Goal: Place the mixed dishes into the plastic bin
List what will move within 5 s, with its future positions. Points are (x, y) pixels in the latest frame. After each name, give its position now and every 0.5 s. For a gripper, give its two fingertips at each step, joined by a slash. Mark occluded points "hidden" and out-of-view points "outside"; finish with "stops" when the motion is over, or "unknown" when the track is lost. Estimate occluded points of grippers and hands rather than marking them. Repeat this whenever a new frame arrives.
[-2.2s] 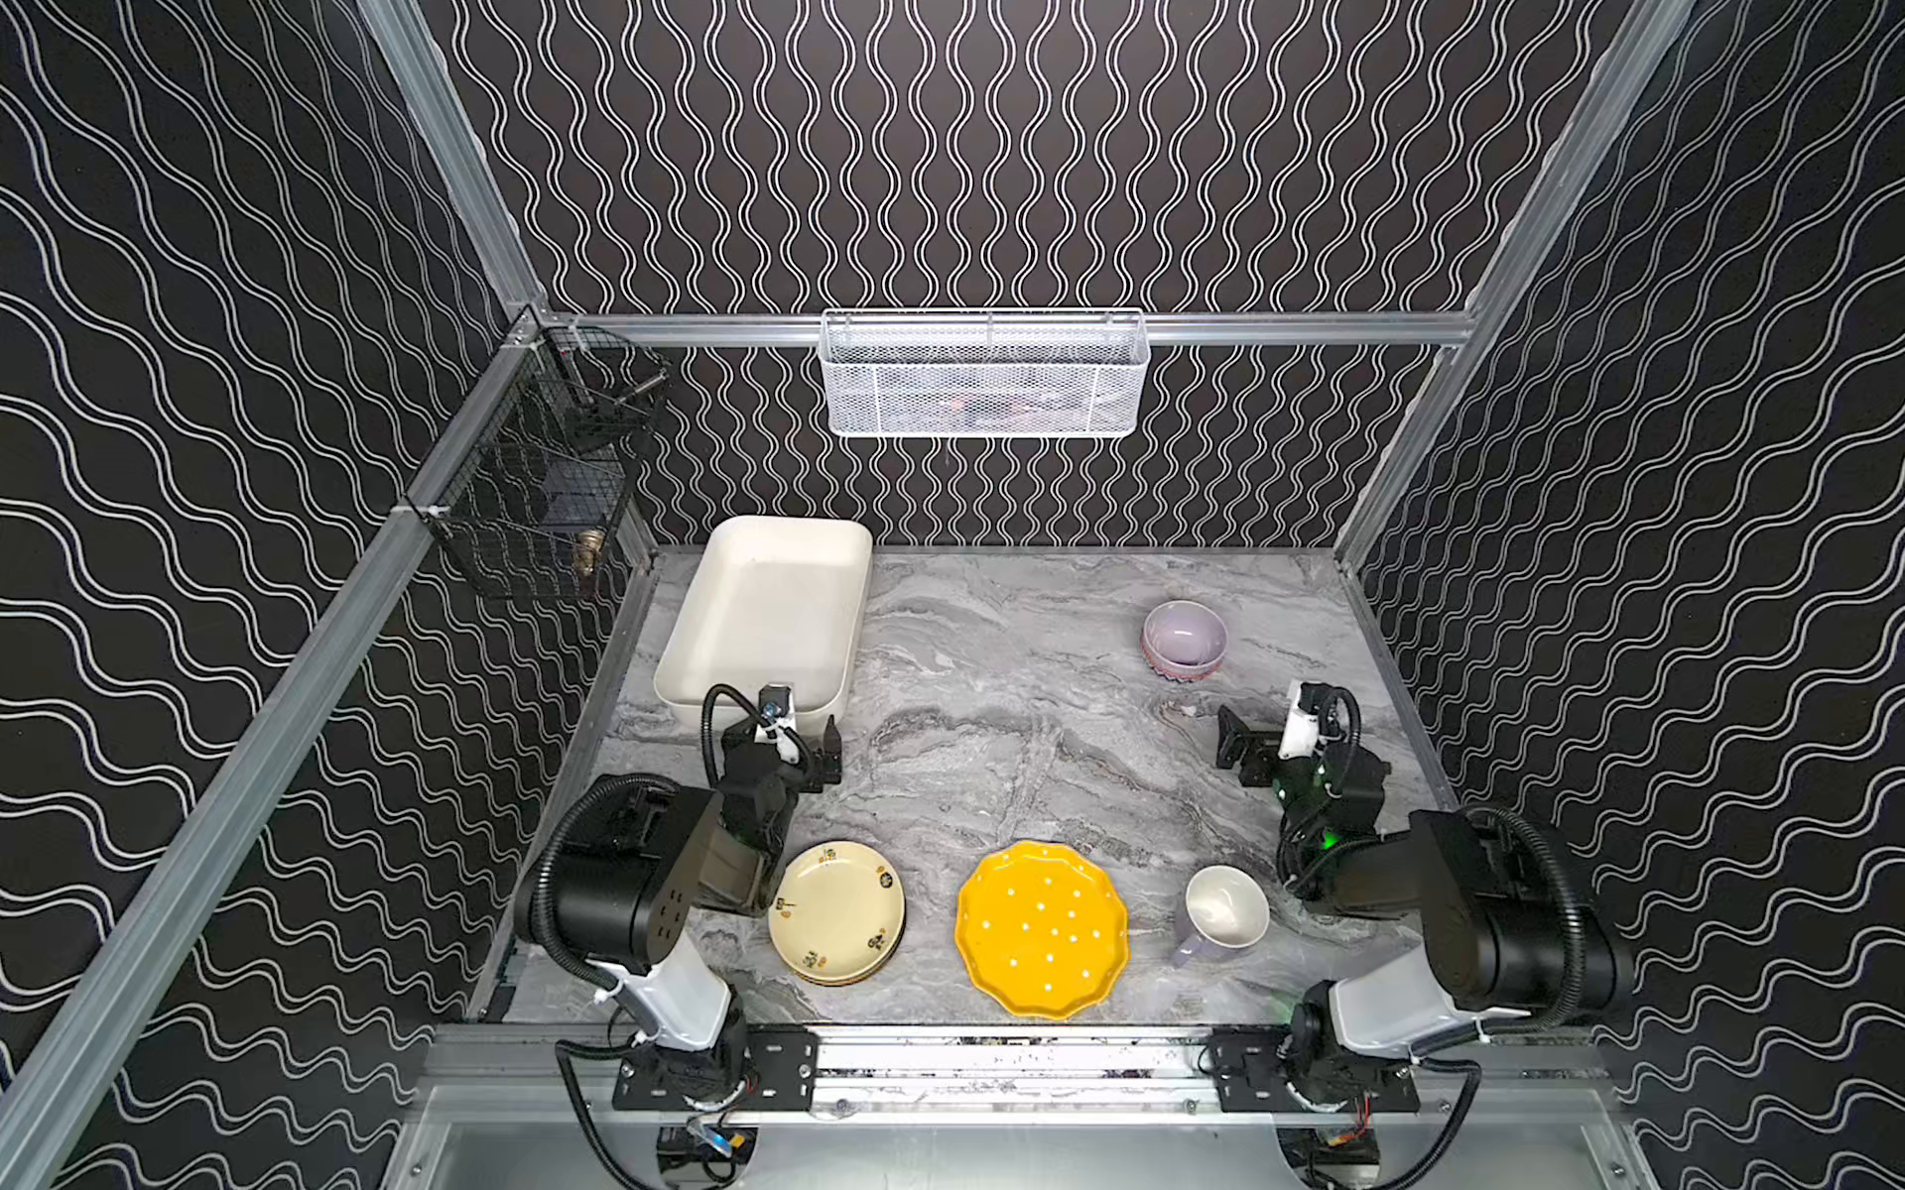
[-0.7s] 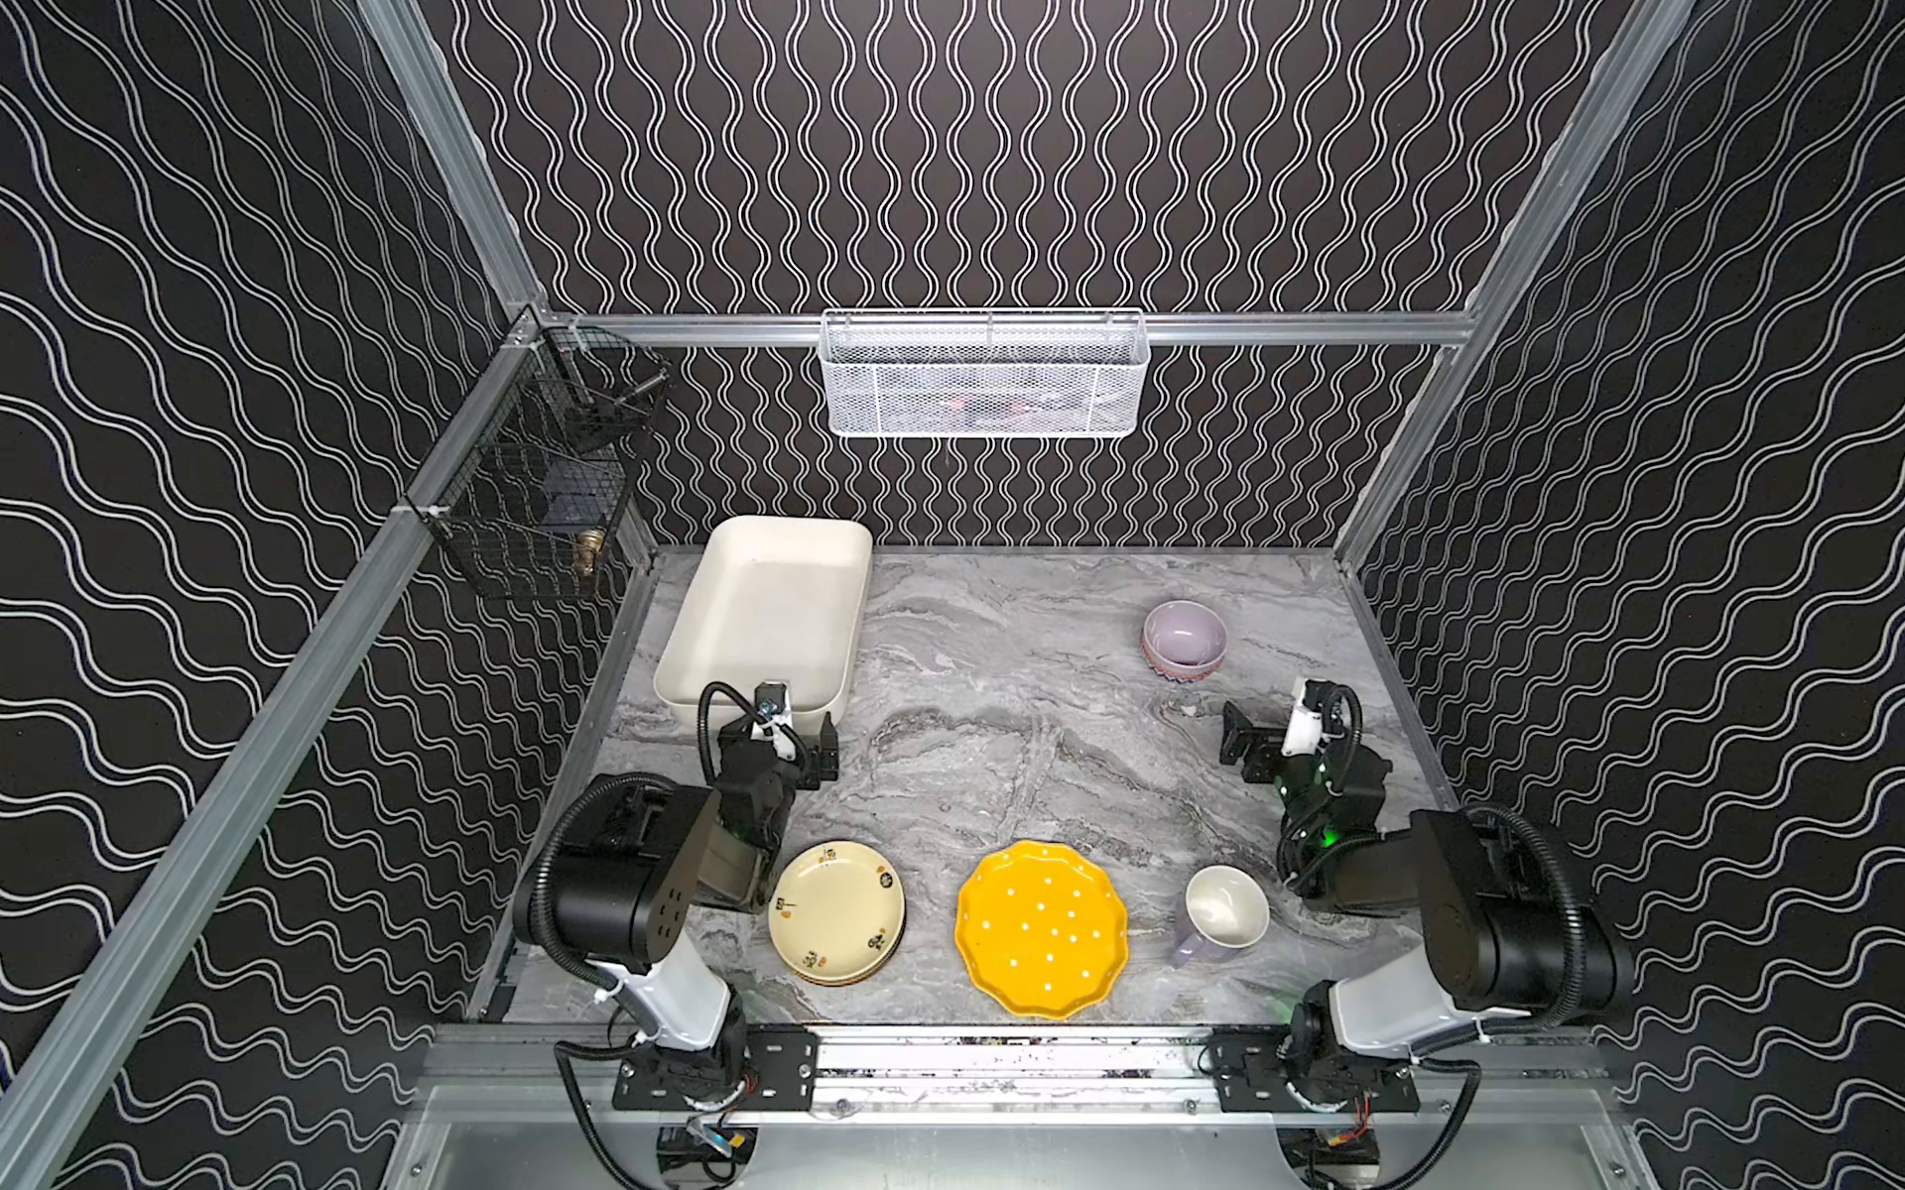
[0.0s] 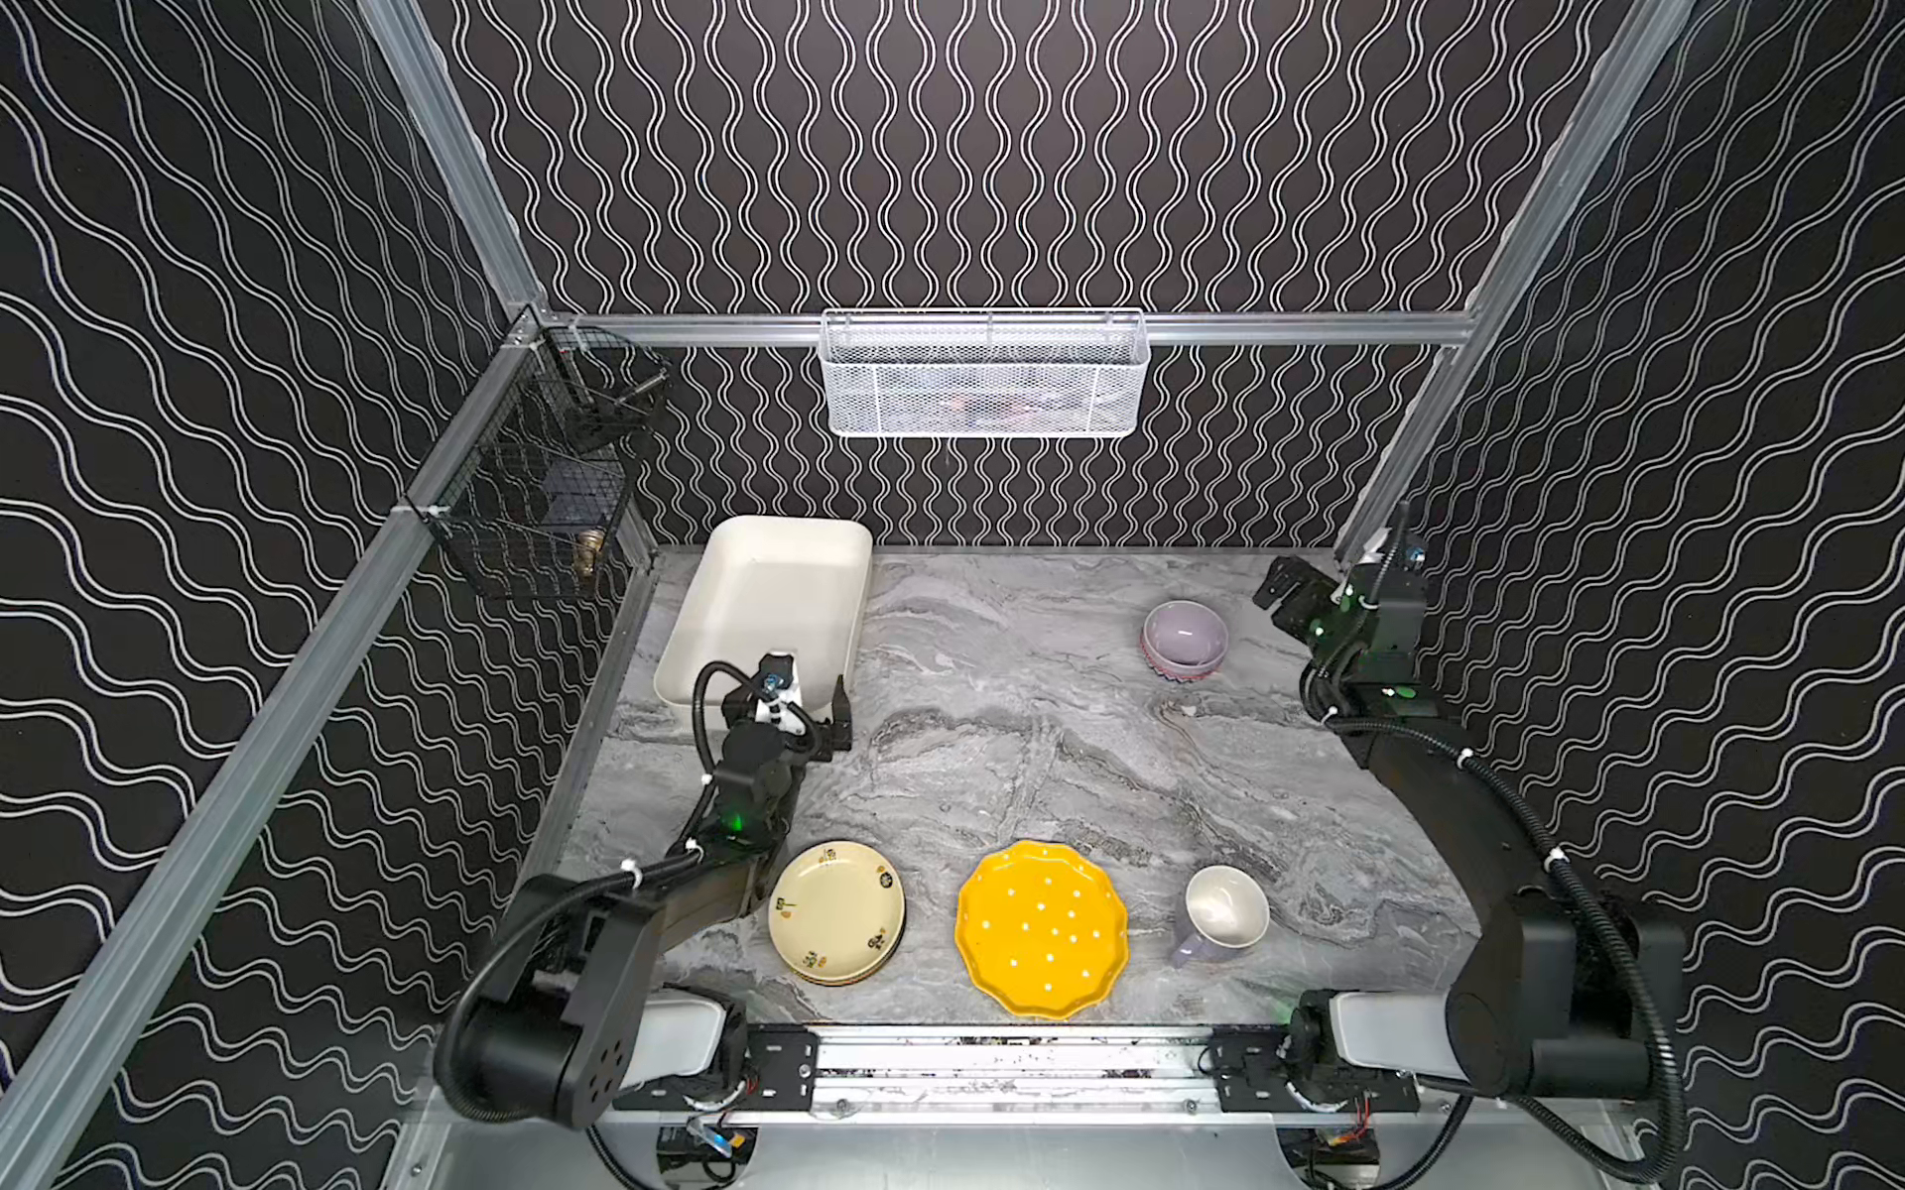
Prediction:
white plastic bin: (765, 622) (765, 622) (765, 622) (806, 630) (877, 648) (942, 667) (968, 676) stops
robot's left gripper: (761, 675)/(836, 680) (797, 624)/(868, 625) (818, 657)/(854, 659) (856, 686)/(863, 686) (958, 719)/(959, 719) (1038, 738)/(1059, 739) (957, 702)/(1009, 705) (850, 729)/(897, 722) (872, 748)/(909, 742) (897, 747)/(943, 744) (927, 839)/(975, 845)
robot's right gripper: (1278, 562)/(1344, 598) (1135, 656)/(1200, 669) (1134, 701)/(1201, 710) (1130, 718)/(1196, 724) (1141, 732)/(1207, 740) (1152, 742)/(1219, 752) (1168, 751)/(1238, 761) (1151, 760)/(1220, 771) (1130, 783)/(1197, 790) (1105, 811)/(1174, 806) (1111, 856)/(1189, 851)

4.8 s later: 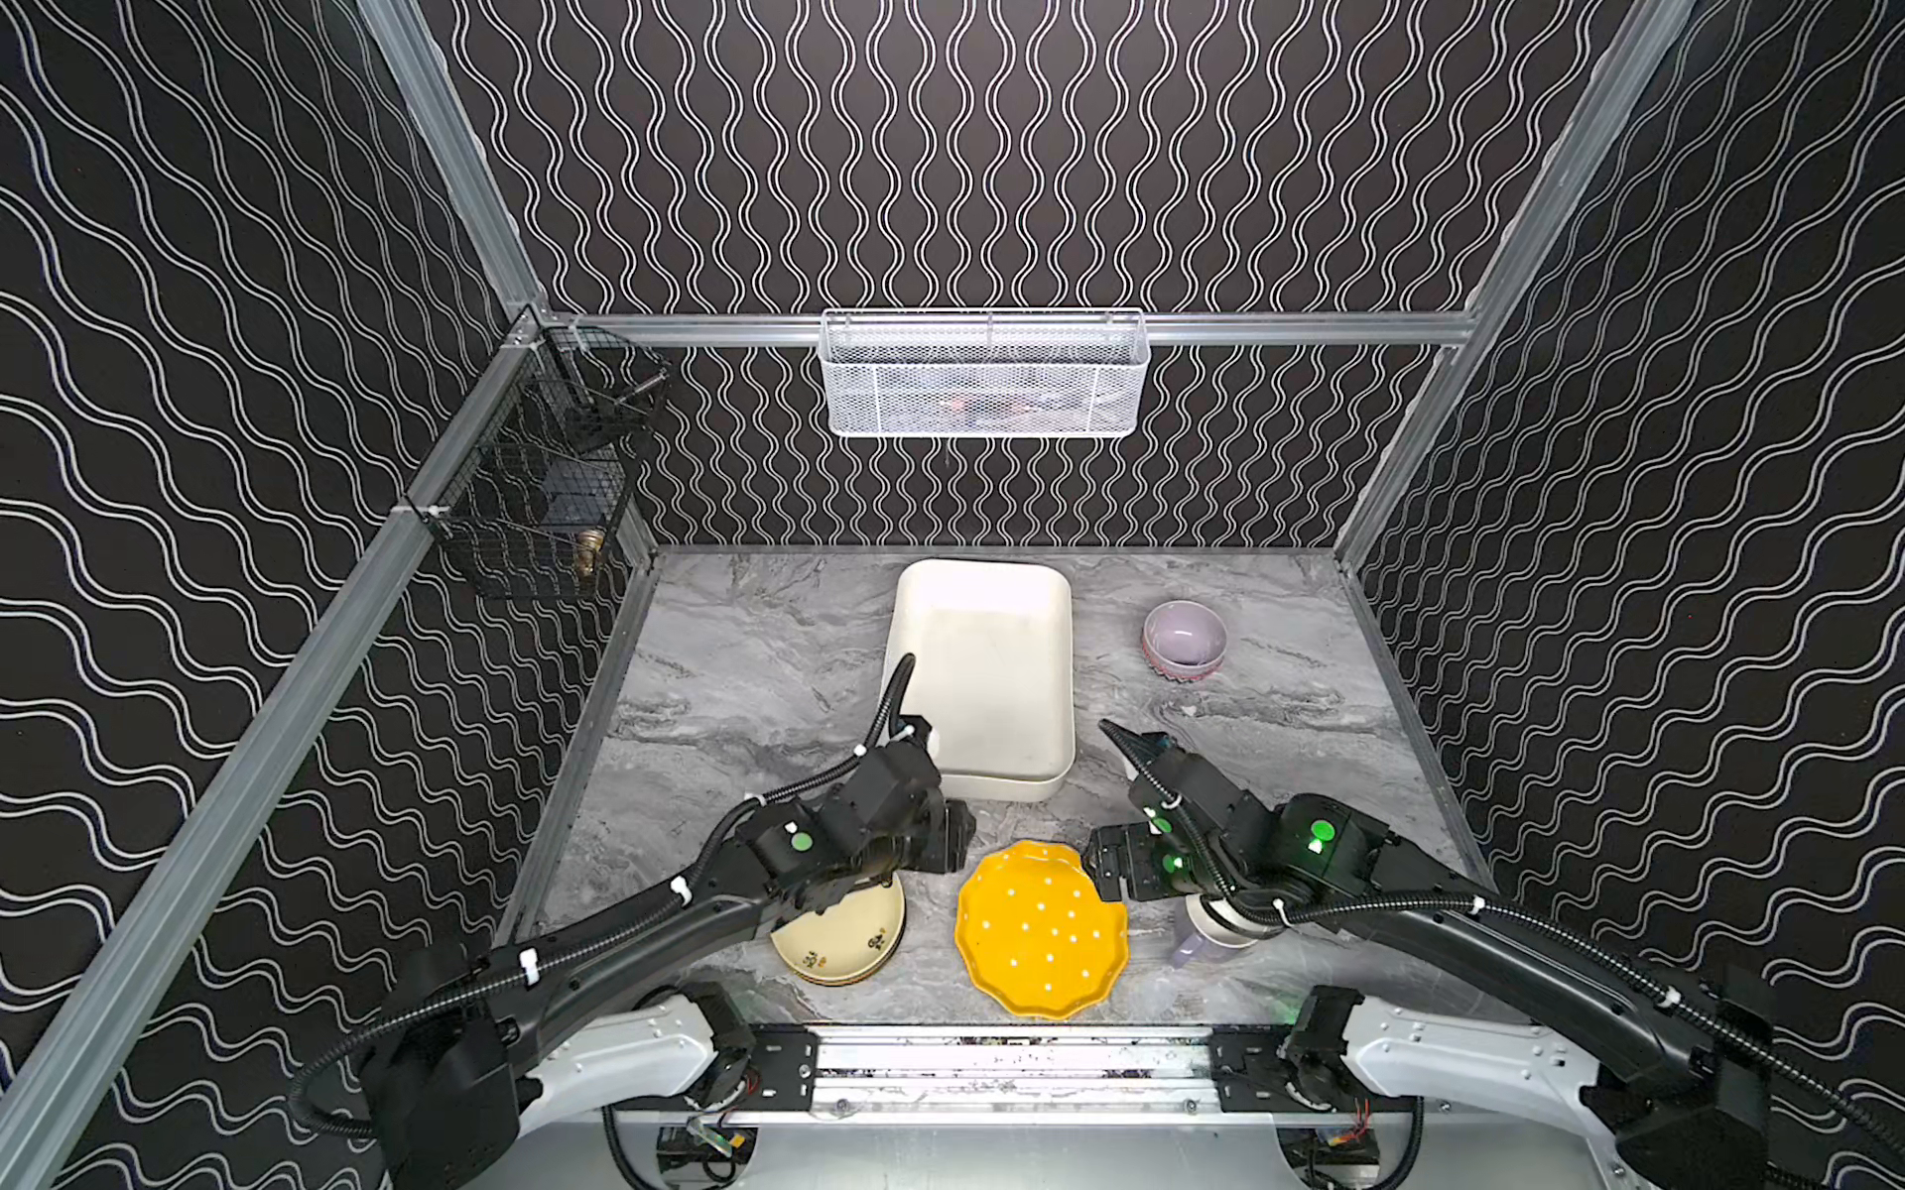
lavender mug with white interior: (1223, 910) (1223, 910) (1223, 910) (1223, 910) (1219, 907) (1194, 892) (1166, 877) (1161, 872) (1161, 872) (1152, 819) (1142, 759)
robot's left gripper: (927, 817)/(974, 822) (930, 871)/(977, 879) (960, 871)/(1009, 883) (964, 811)/(1037, 834) (954, 788)/(1030, 817) (925, 766)/(1002, 793) (872, 746)/(947, 759) (857, 729)/(931, 734) (840, 705)/(912, 706) stops
robot's right gripper: (1086, 859)/(1157, 846) (1138, 868)/(1213, 870) (1189, 882)/(1272, 904) (1214, 895)/(1299, 937) (1217, 899)/(1266, 926) (1203, 902)/(1227, 913) (1195, 867)/(1205, 871) (1192, 838)/(1215, 845) (1175, 866)/(1209, 876) (1183, 874)/(1187, 875) (1170, 786)/(1175, 787)

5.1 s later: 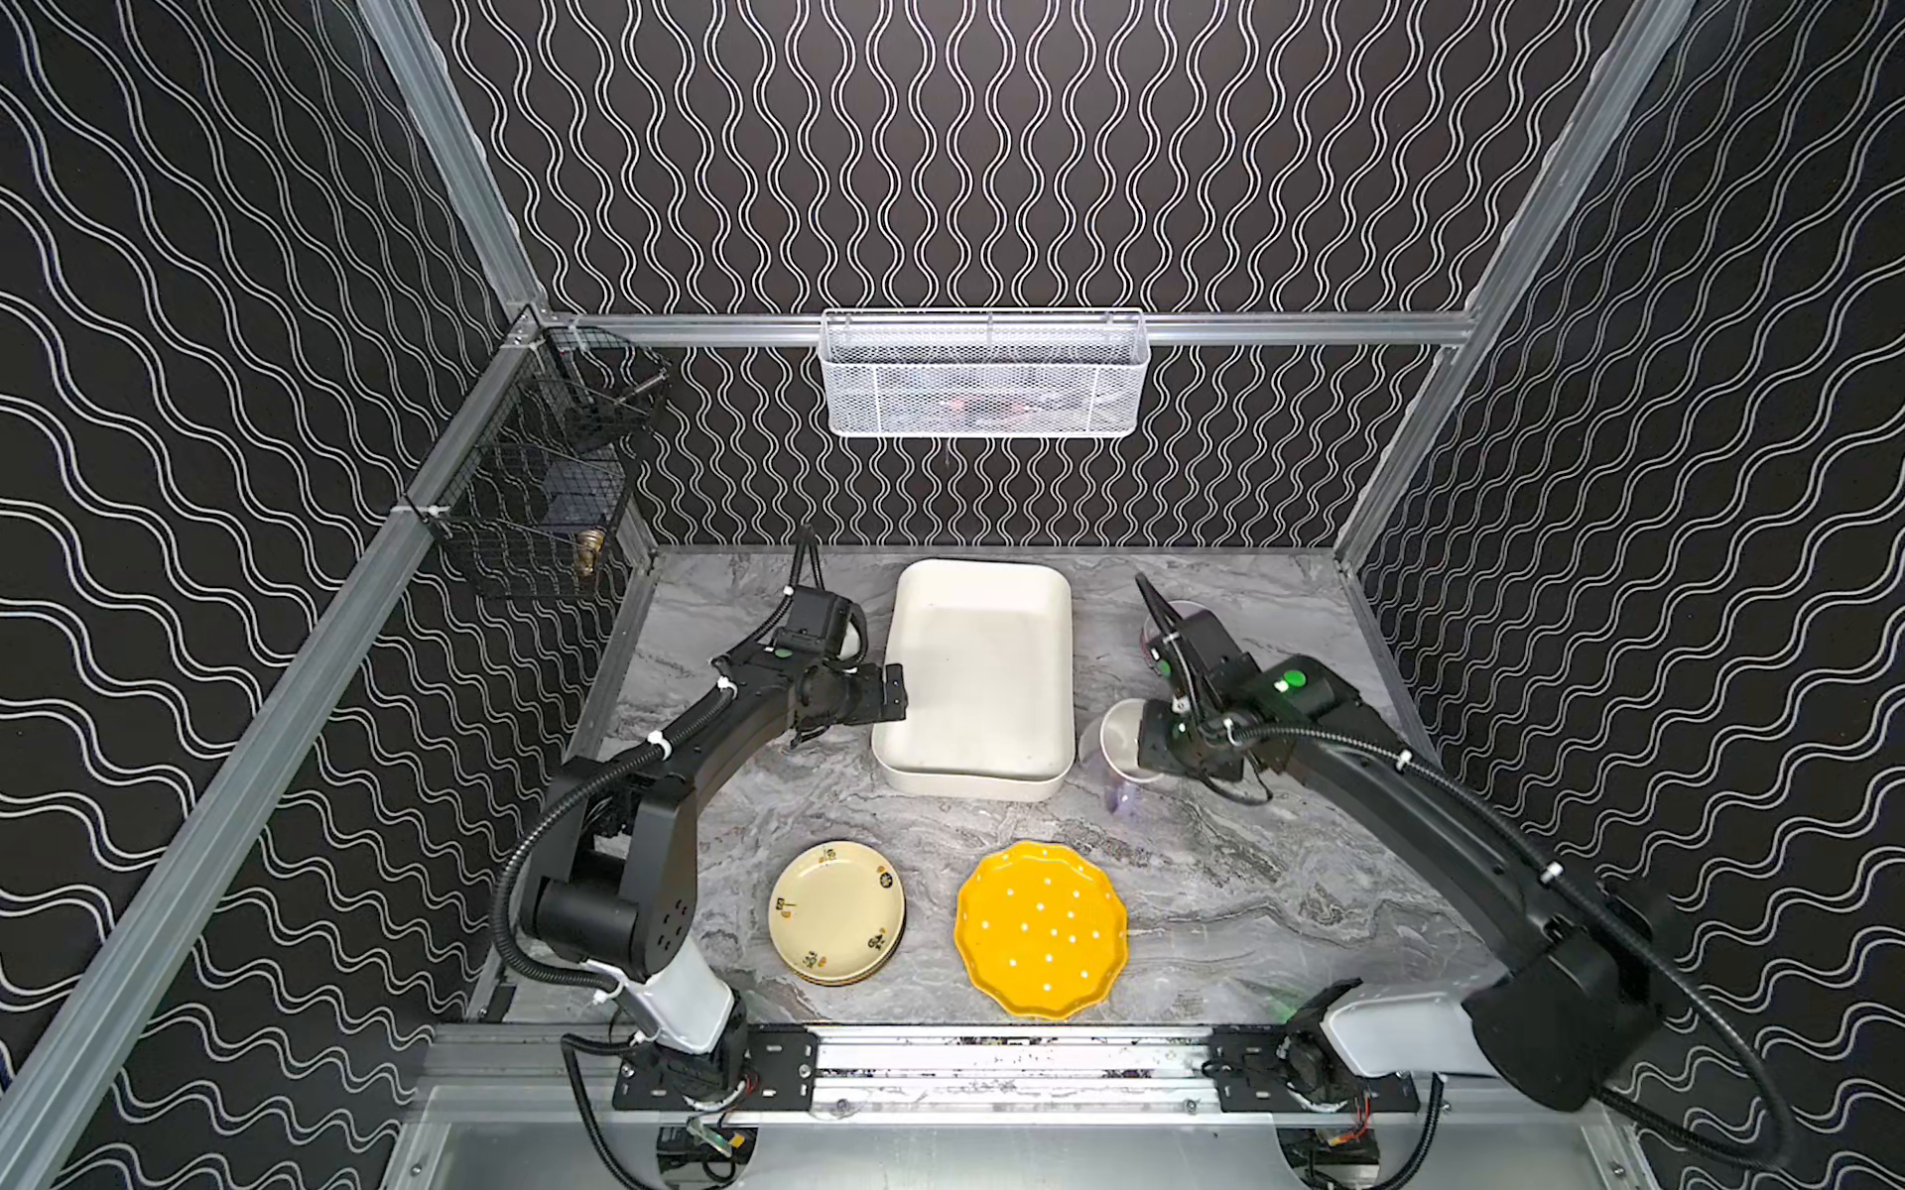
lavender mug with white interior: (1140, 747) (1069, 643) (1030, 631) (1020, 644) (1007, 655) (994, 660) (994, 660) (994, 660) (991, 657) (965, 648) (939, 638)
robot's left gripper: (838, 706)/(903, 698) (864, 726)/(908, 721) (896, 749)/(922, 749) (900, 766)/(919, 767) (873, 765)/(924, 768) (897, 701)/(949, 703) (955, 682)/(1003, 682) (977, 704)/(1024, 708) (990, 697)/(1013, 700) (985, 691)/(995, 692) (939, 673)/(948, 673)
robot's right gripper: (1158, 755)/(1163, 755) (1089, 644)/(1094, 645) (1051, 634)/(1055, 635) (1038, 650)/(1041, 650) (1017, 649)/(1032, 649) (1022, 653)/(1039, 653) (1106, 670)/(1138, 672) (1126, 699)/(1159, 701) (1138, 704)/(1167, 705) stops

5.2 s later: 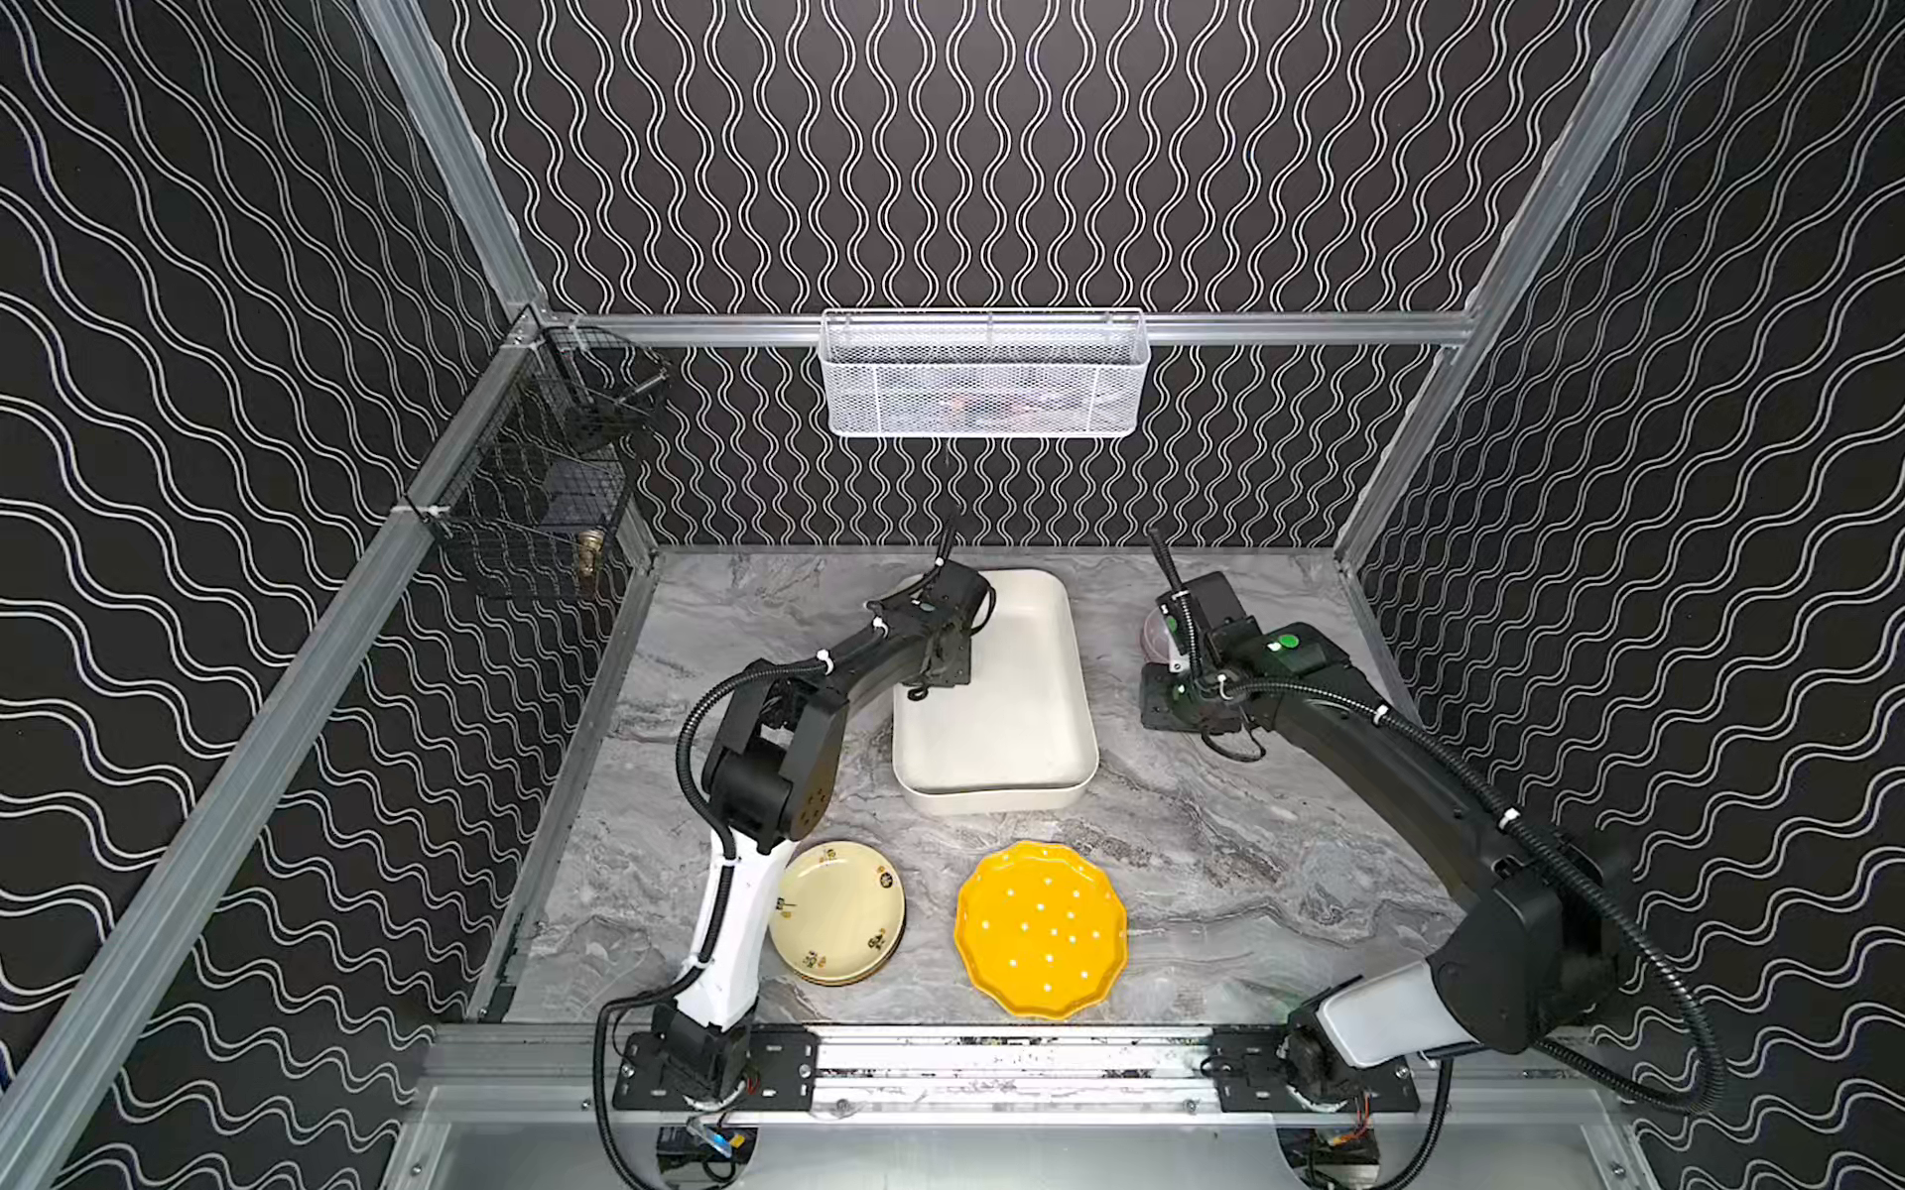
robot's left gripper: (922, 666)/(935, 666) (909, 651)/(955, 652) (929, 674)/(987, 680) (936, 849)/(986, 864) (933, 890)/(977, 904) (928, 918)/(990, 935) (954, 915)/(1012, 927) (957, 891)/(1004, 897) (955, 910)/(995, 914) (971, 939)/(1006, 941) (993, 925)/(1005, 923)
robot's right gripper: (1145, 707)/(1174, 709) (1141, 710)/(1180, 712) (1144, 770)/(1184, 773) (1113, 901)/(1151, 901) (1110, 927)/(1144, 930) (1107, 930)/(1119, 932) (1096, 926)/(1104, 927) (1086, 917)/(1094, 919) (1079, 908)/(1087, 910) (1083, 902)/(1092, 903) (1091, 902)/(1101, 903)

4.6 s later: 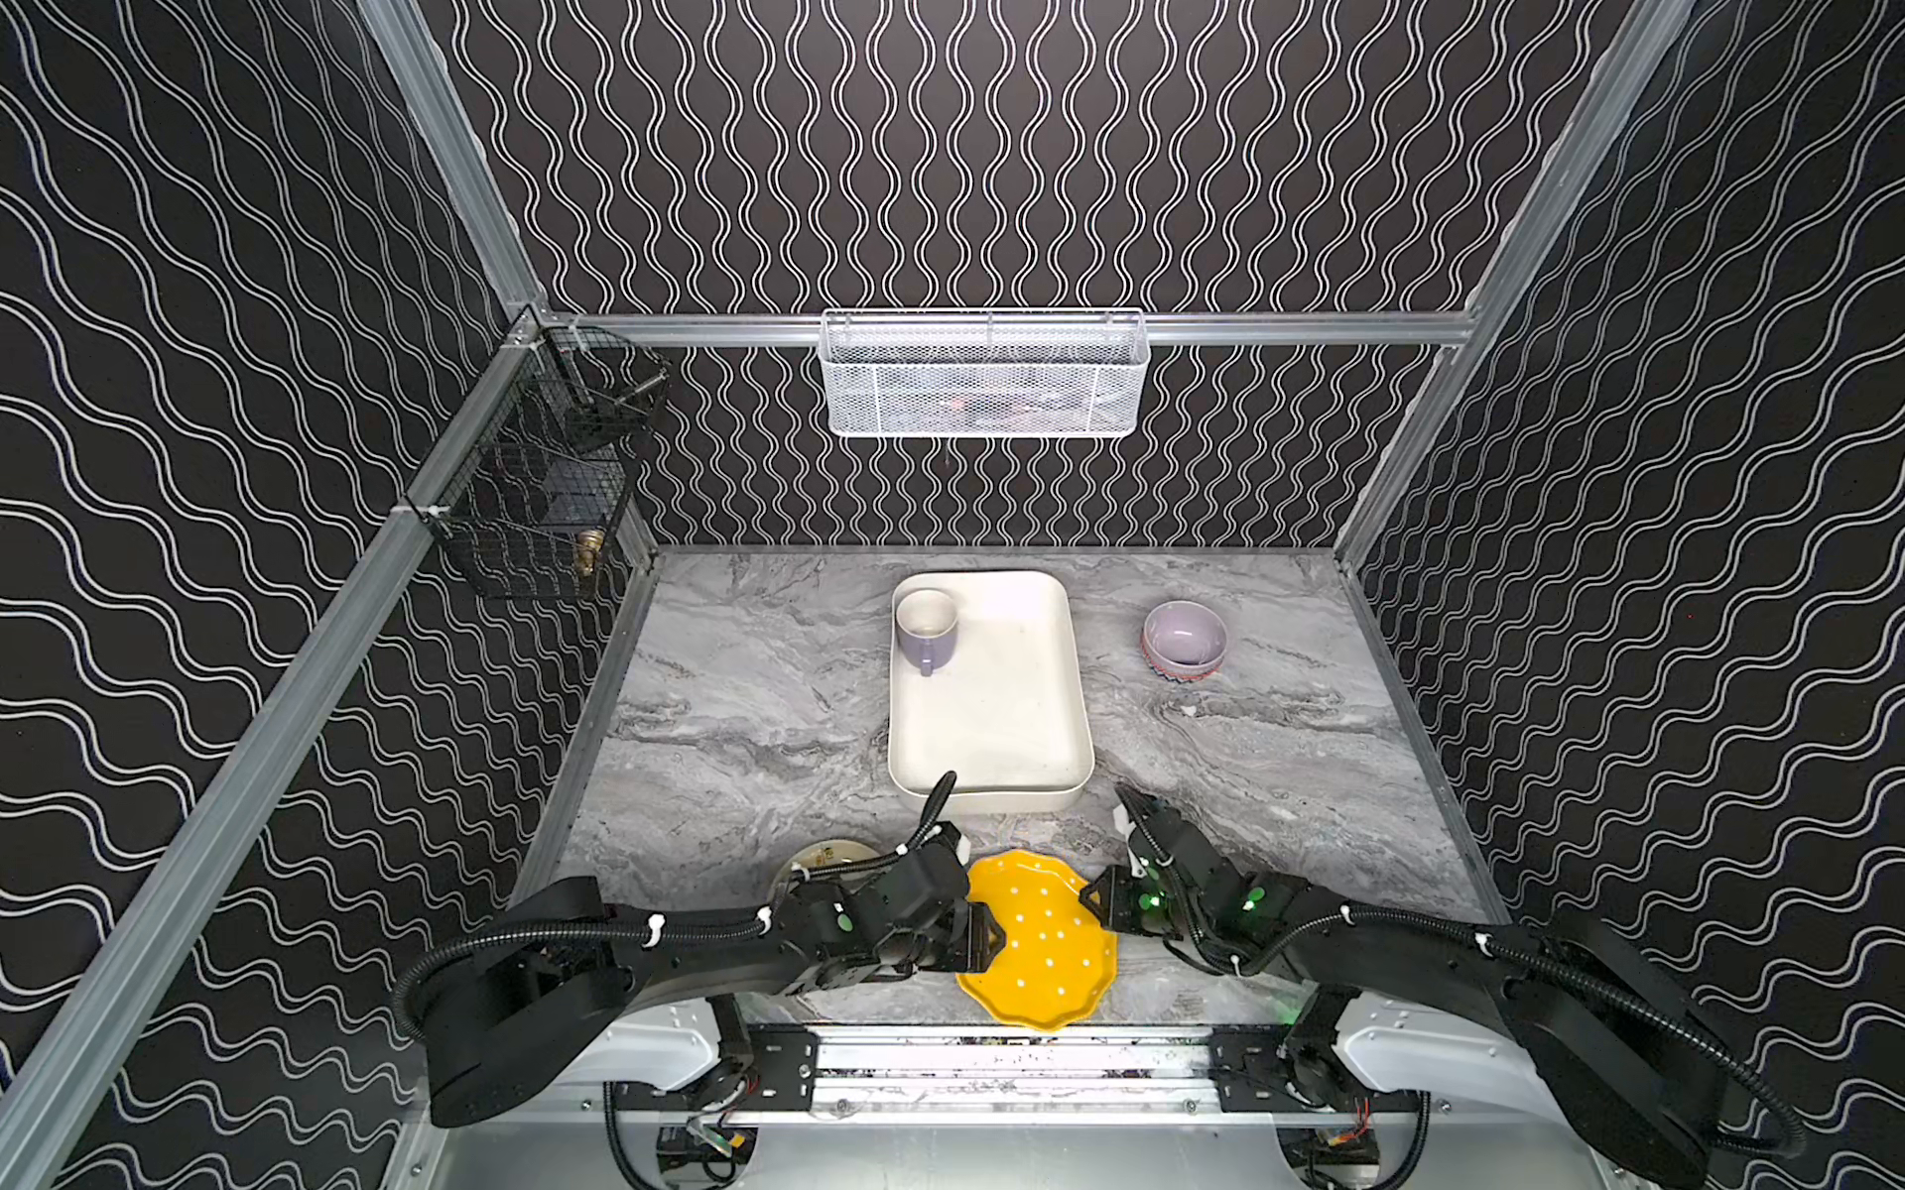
yellow polka-dot plate: (1033, 937) (1048, 928) (1060, 952) (1064, 943) (1068, 823) (1016, 732) (1004, 720) (1012, 736) (1012, 747) stops
robot's left gripper: (974, 942)/(1010, 943) (993, 922)/(1007, 919) (1012, 923)/(1026, 924) (1020, 927)/(1034, 930) (1019, 802)/(1033, 802) (962, 711)/(975, 708) (953, 705)/(965, 701) (963, 727)/(975, 722) (947, 758)/(977, 748) (943, 766)/(983, 753) (930, 767)/(988, 750)
robot's right gripper: (1082, 901)/(1091, 902) (1090, 901)/(1102, 902) (1089, 909)/(1124, 912) (1098, 913)/(1137, 916) (1135, 848)/(1181, 852) (1168, 829)/(1224, 832) (1168, 822)/(1228, 825) (1174, 804)/(1233, 810) (1170, 799)/(1229, 804) (1169, 790)/(1227, 795) (1171, 782)/(1228, 789)

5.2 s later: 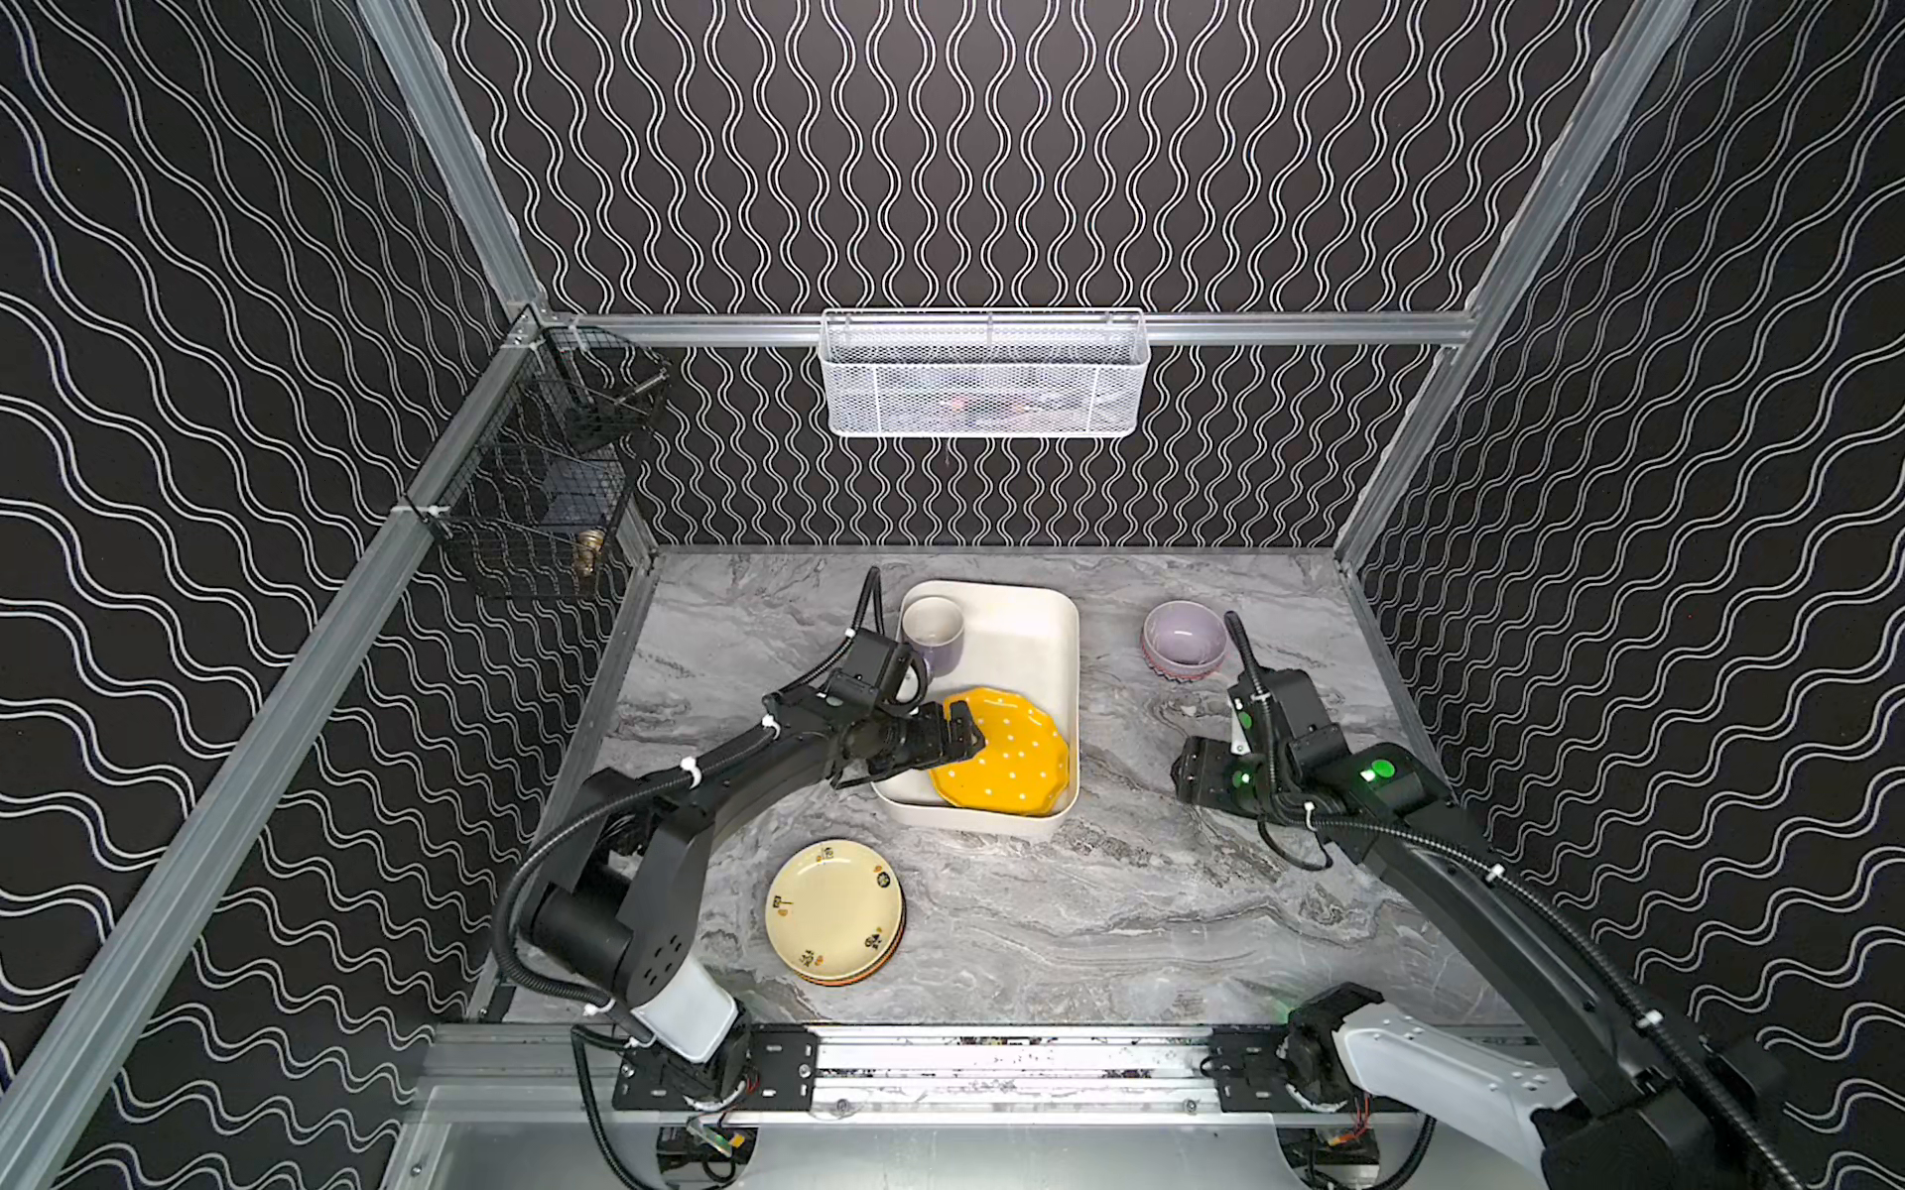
lavender bowl: (1185, 634) (1185, 634) (1185, 634) (1188, 632) (1191, 626) (1194, 611) (1074, 593) (1035, 623) (1026, 637) stops
robot's left gripper: (923, 756)/(983, 740) (912, 757)/(973, 745) (843, 752)/(910, 740) (852, 758)/(916, 744) (859, 760)/(922, 747) (860, 754)/(923, 742) (854, 763)/(918, 754) (851, 769)/(916, 763) (853, 772)/(917, 766) (852, 775)/(916, 768) (860, 787)/(923, 779)
robot's right gripper: (1176, 771)/(1232, 780) (1196, 704)/(1245, 722) (1222, 655)/(1247, 668) (1216, 646)/(1232, 654) (1223, 651)/(1226, 652) (1229, 631)/(1232, 632) (1115, 602)/(1118, 603) (1068, 631)/(1071, 631) (1055, 646)/(1060, 647) (1075, 614)/(1100, 620) (1211, 658)/(1235, 670)

